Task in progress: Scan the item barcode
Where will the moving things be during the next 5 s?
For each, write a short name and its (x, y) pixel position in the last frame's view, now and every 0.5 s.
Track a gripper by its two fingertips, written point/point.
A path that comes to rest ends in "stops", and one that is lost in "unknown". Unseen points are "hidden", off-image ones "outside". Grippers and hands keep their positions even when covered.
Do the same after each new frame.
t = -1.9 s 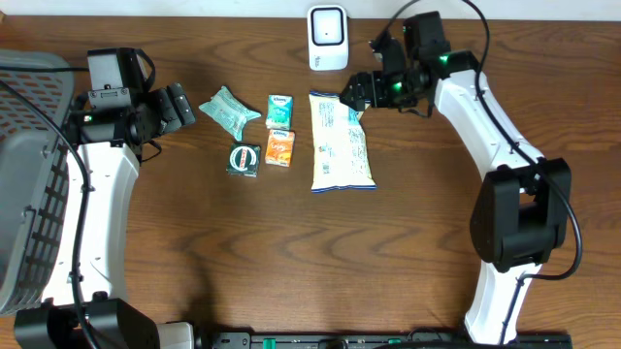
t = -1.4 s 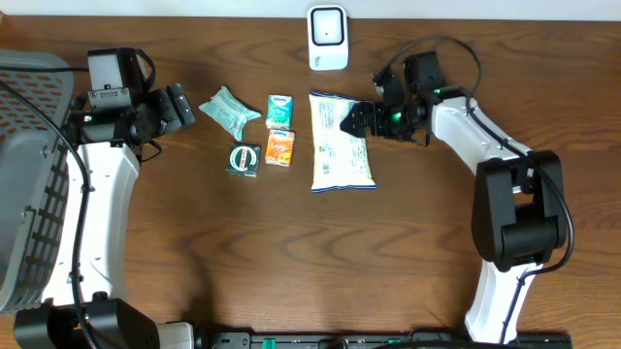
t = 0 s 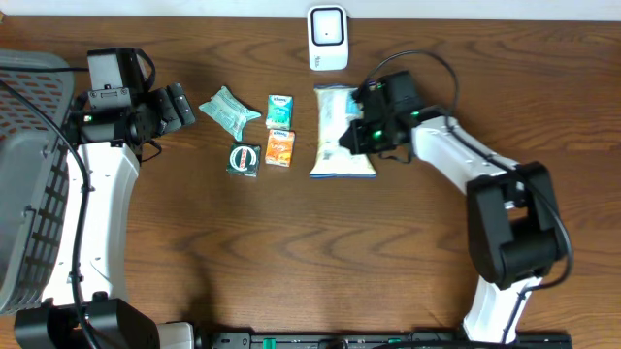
white and yellow snack bag: (342, 131) (341, 101) (341, 72) (341, 74) (345, 79) (384, 100) (461, 118) (441, 132) (426, 140) (413, 146) (413, 146)
robot's right gripper: (343, 141)/(343, 141) (347, 98)/(348, 97) (339, 93)/(339, 93) (339, 95)/(339, 95) (339, 97)/(339, 97) (390, 117)/(390, 117) (469, 129)/(469, 129) (432, 148)/(438, 146) (362, 136)/(389, 124) (413, 113)/(454, 109) (404, 145)/(431, 146)

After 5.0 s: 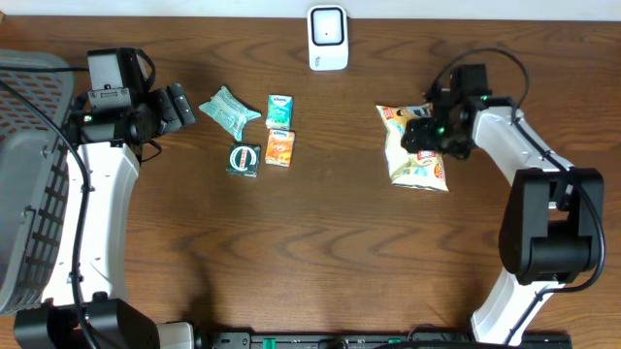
white and yellow snack bag: (413, 146) (400, 138) (356, 50) (345, 22) (321, 27) (327, 21) (413, 34) (492, 56) (532, 74) (564, 88) (564, 88)
robot's right gripper: (404, 145)/(431, 146) (404, 133)/(404, 133) (361, 53)/(361, 53) outside (332, 24)/(333, 24) (338, 11)/(338, 11) (422, 9)/(422, 9) (553, 59)/(574, 65) (516, 54)/(555, 69) (379, 72)/(411, 81) (286, 119)/(314, 111)

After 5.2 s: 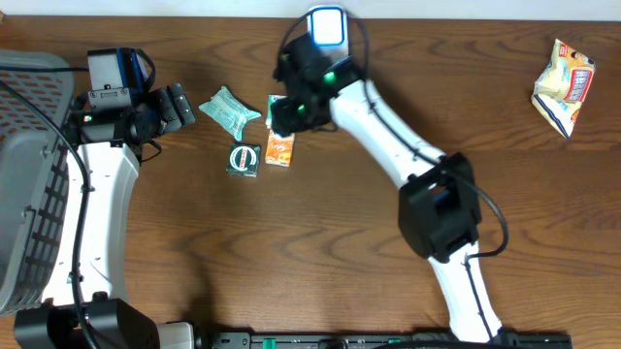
orange tissue pack: (279, 147) (279, 147) hidden hidden hidden hidden hidden (319, 134) (353, 156) (377, 156) (377, 156)
robot's right gripper: (273, 130)/(294, 123) (265, 152)/(278, 148) (303, 159)/(316, 155) (290, 129)/(315, 122) (267, 141)/(292, 131) (285, 146)/(297, 140) (299, 143)/(299, 143) (316, 127)/(316, 127) (362, 150)/(363, 150) (395, 146)/(407, 152) (373, 148)/(393, 151)

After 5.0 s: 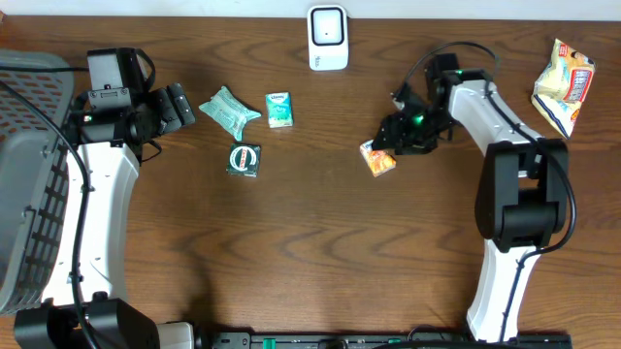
orange tissue pack: (377, 156) (376, 158) (373, 153) (370, 133) (375, 111) (377, 107) (360, 127) (368, 99) hidden hidden hidden
robot's right gripper: (373, 148)/(393, 151) (373, 155)/(386, 155) (376, 155)/(376, 155) (371, 127)/(371, 127) (378, 105)/(378, 105) (378, 104)/(378, 104) (361, 126)/(361, 126) (372, 94)/(372, 94) (338, 22)/(338, 22) outside (336, 4)/(336, 4)

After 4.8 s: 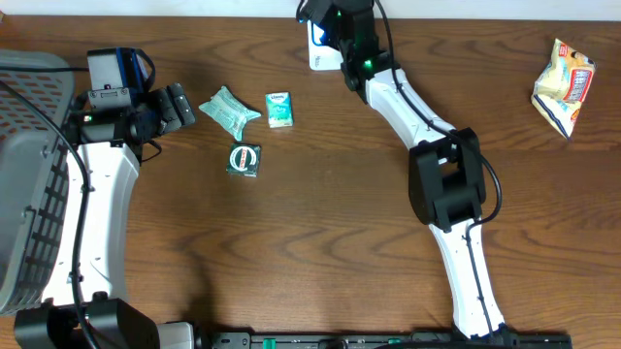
orange tissue pack: hidden hidden hidden hidden hidden (598, 129) (573, 130) (560, 123) (550, 117) stops
robot's right gripper: (335, 2)/(335, 2) (336, 11)/(336, 11) (358, 2)/(358, 2) (522, 32)/(522, 32) (608, 84)/(608, 84) (614, 122)/(614, 122) (573, 119)/(573, 119) (553, 116)/(576, 129) (562, 81)/(594, 99) (441, 30)/(466, 39) (306, 37)/(316, 35)

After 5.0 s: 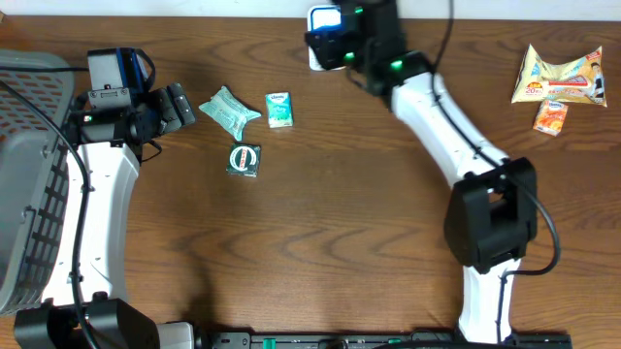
teal tissue pack: (278, 110) (278, 110) (278, 110) (278, 110) (295, 120) (299, 124) hidden hidden hidden hidden hidden
robot's right gripper: (306, 37)/(316, 35) (299, 45)/(314, 43) (267, 100)/(283, 97) (281, 109)/(293, 106) (310, 124)/(315, 123) (286, 105)/(305, 95) (290, 134)/(303, 123) (321, 158)/(330, 148) (300, 163)/(321, 139) (314, 164)/(330, 148) (324, 155)/(325, 155)

